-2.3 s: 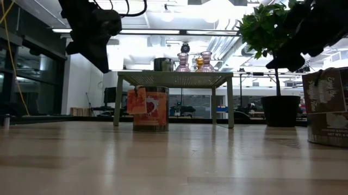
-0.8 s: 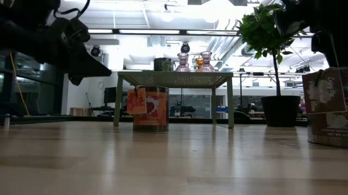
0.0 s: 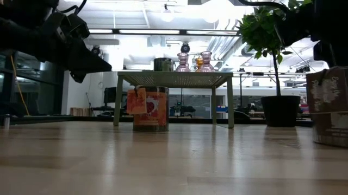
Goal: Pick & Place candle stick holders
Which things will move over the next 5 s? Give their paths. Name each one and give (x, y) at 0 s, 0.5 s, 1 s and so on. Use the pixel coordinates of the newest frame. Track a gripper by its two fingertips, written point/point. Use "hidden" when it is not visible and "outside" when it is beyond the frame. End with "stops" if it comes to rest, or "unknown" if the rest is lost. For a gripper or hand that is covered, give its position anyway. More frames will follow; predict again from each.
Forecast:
glass candle jar with brown label and tag: (341, 107) (344, 107) (344, 107) (344, 106) (345, 106) (346, 107) (347, 107) (347, 105) (339, 100) (321, 91) (296, 81)
robot's right gripper: outside/(346, 91) outside (344, 83)/(343, 84) (346, 80)/(345, 81) (343, 80)/(338, 86) outside/(346, 92) outside (347, 90)/(347, 91) (327, 81)/(327, 81) (313, 76)/(313, 76) (288, 67)/(288, 67)

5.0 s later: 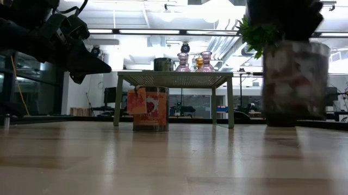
glass candle jar with brown label and tag: (296, 81) (254, 59) (214, 46) (184, 46) (168, 45) (171, 37) (179, 34) (182, 41) (187, 41) (192, 38) (196, 36)
robot's left gripper: (109, 67)/(109, 67) (109, 67)/(109, 67) (109, 67)/(109, 67) (109, 67)/(109, 67) (109, 67)/(109, 67) (110, 66)/(110, 66) (124, 45)/(120, 37) (158, 47)/(156, 34) (171, 37)/(167, 17) (179, 42)/(176, 23) (182, 42)/(179, 23)
robot's right gripper: (288, 67)/(288, 67) (251, 44)/(251, 44) (208, 36)/(208, 36) (188, 38)/(188, 38) (170, 35)/(170, 35) (176, 31)/(176, 31) (182, 32)/(182, 32) (183, 33)/(183, 33) (184, 33)/(184, 33) (178, 29)/(178, 29) (176, 28)/(176, 28)

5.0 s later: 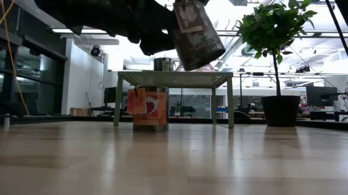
glass candle jar with brown label and tag: (196, 36) (184, 52) (166, 80) (147, 111) (149, 111) (151, 112) (152, 112) (145, 111) (128, 112) (118, 111) (114, 100)
robot's left gripper: (182, 42)/(179, 23) (180, 48)/(174, 29) (177, 53)/(171, 38) (158, 83)/(149, 73) (152, 89)/(143, 84) (154, 104)/(145, 108) (149, 117)/(138, 124) (138, 131)/(122, 139) (133, 135)/(114, 148) (128, 132)/(110, 141) (128, 120)/(109, 123)
robot's right gripper: (176, 28)/(176, 28) (174, 25)/(174, 25) (181, 32)/(181, 32) (187, 62)/(187, 63) (206, 66)/(206, 66) (214, 75)/(214, 75) (231, 79)/(231, 79) (238, 82)/(238, 82) (240, 84)/(240, 84) stops

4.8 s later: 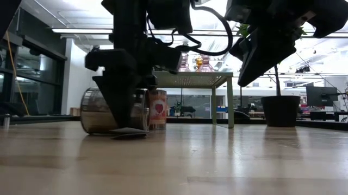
glass candle jar with brown label and tag: (115, 111) (113, 83) (126, 37) (132, 40) (139, 43) (138, 49) (141, 57) (144, 61) stops
robot's left gripper: (130, 126)/(111, 131) (134, 98)/(117, 96) (139, 44)/(133, 37) (135, 26)/(143, 23) (141, 39)/(153, 35) (141, 45)/(150, 39) (146, 55)/(153, 50) (149, 59)/(155, 56) stops
robot's right gripper: (241, 84)/(241, 84) (243, 85)/(243, 85) (240, 85)/(240, 85) (234, 82)/(234, 82) (229, 79)/(229, 79) (224, 77)/(224, 77) (217, 71)/(217, 71) (212, 70)/(212, 70) (211, 69)/(211, 69) (211, 69)/(211, 69) (213, 71)/(213, 71)

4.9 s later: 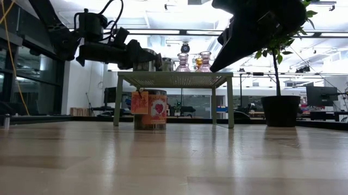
robot's left gripper: (148, 60)/(156, 56) (148, 63)/(155, 59) (144, 61)/(150, 56) (141, 59)/(146, 54) (133, 56)/(139, 52) (123, 59)/(130, 56) (118, 61)/(122, 54) (117, 63)/(118, 57) (110, 58)/(102, 49) (93, 58)/(79, 40) (91, 56)/(76, 39)
robot's right gripper: (212, 70)/(212, 70) (215, 73)/(215, 73) (215, 73)/(215, 73) (216, 74)/(216, 74) (216, 74)/(216, 74) (215, 74)/(215, 74) (212, 75)/(212, 75) (206, 100)/(211, 100) (190, 122)/(201, 117) (191, 110)/(200, 110) (182, 107)/(190, 107)

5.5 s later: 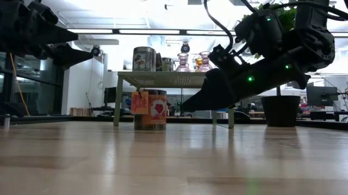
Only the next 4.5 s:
glass candle jar with orange label and tag: (150, 109) (150, 109) (150, 109) (150, 109) (150, 109) (146, 109) (140, 109) (138, 109) stops
robot's right gripper: (182, 107)/(189, 108) (181, 109)/(187, 108) (172, 102)/(185, 103) (162, 102)/(177, 106) (157, 106)/(173, 107) (149, 99)/(165, 100) (138, 103)/(154, 103) (121, 100)/(139, 100) (124, 103)/(139, 104) (123, 99)/(139, 100)

